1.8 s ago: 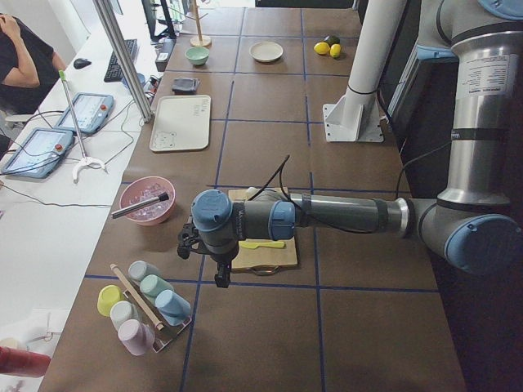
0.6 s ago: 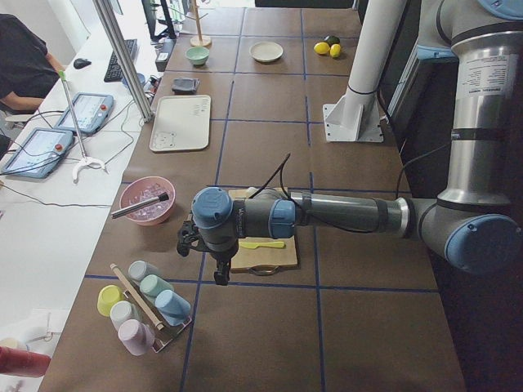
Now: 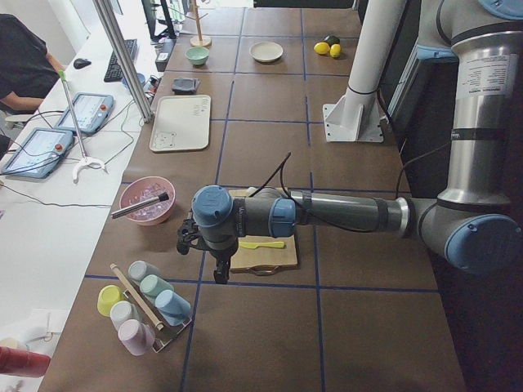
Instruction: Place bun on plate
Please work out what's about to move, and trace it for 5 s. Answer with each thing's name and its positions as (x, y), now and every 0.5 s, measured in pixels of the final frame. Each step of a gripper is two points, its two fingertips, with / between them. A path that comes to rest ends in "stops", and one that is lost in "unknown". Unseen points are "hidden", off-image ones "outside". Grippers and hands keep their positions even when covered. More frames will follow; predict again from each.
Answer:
cream round plate: (266, 51) (266, 51) (266, 51) (266, 52) (266, 52) (266, 52) (260, 47) (253, 48) (245, 65) (248, 82) (251, 99)
robot's right gripper: (255, 10)/(255, 4) (254, 27)/(255, 21) (262, 41)/(263, 34) (267, 44)/(268, 37) (268, 47)/(269, 40) (268, 46)/(268, 45) (267, 42)/(267, 41) (256, 39)/(256, 39) (253, 66)/(253, 66) (261, 94)/(261, 94) (262, 102)/(262, 102)

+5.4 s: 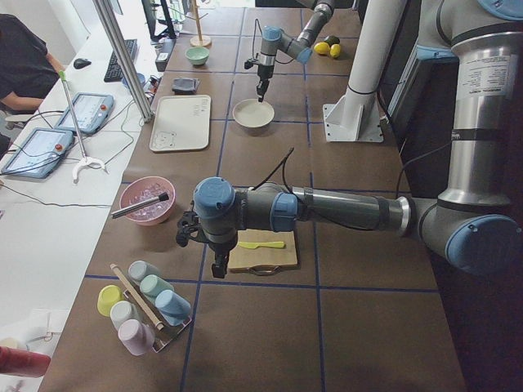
robot's left gripper: (222, 271)/(229, 242) (218, 256)/(228, 229) (230, 228)/(237, 205) (249, 209)/(252, 188) (261, 199)/(264, 181) (261, 200)/(264, 183) (258, 202)/(262, 185) (256, 204)/(260, 187) (255, 204)/(258, 188) (252, 202)/(254, 191) (251, 200)/(253, 191)
robot's right gripper: (261, 103)/(261, 102) (253, 91)/(259, 87) (243, 70)/(249, 63) (241, 48)/(243, 40) (243, 32)/(243, 24) stops

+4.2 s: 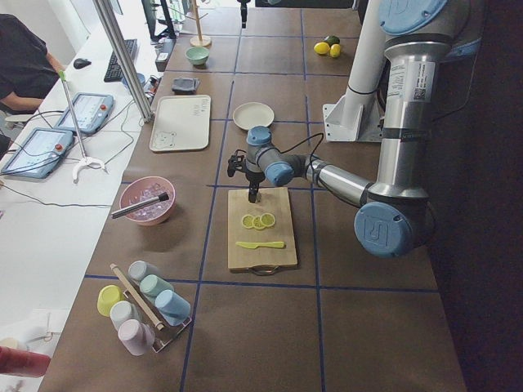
small white bun: (253, 194) (253, 194) (253, 194) (253, 187) (254, 158) (255, 128) (255, 112) (255, 114) stops
robot's left gripper: (253, 203)/(256, 190) (251, 201)/(253, 190) (251, 199)/(253, 191) (247, 191)/(248, 187) (240, 158)/(240, 154) (254, 125)/(253, 122) (256, 113)/(255, 110) (254, 115)/(253, 112) (255, 118)/(253, 113) (253, 118)/(250, 108) (241, 127)/(241, 115)
robot's right gripper: (245, 30)/(244, 22) (245, 30)/(244, 22) (245, 30)/(244, 22) (244, 29)/(244, 21) (244, 26)/(244, 19) (246, 21)/(245, 13) (248, 11)/(246, 4) (249, 8)/(248, 1) stops

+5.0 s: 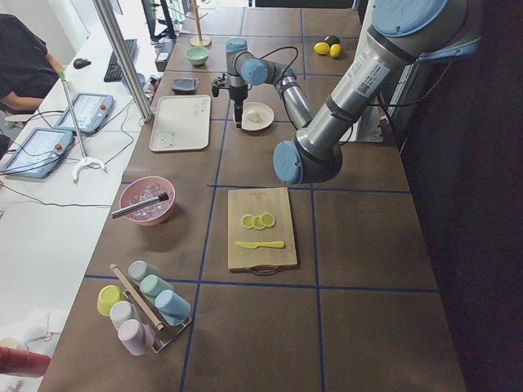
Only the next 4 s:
robot's left gripper: (240, 128)/(241, 117) (223, 158)/(229, 143) (203, 202)/(213, 182) (210, 257)/(220, 231) (221, 280)/(229, 252) (223, 287)/(231, 258) stops

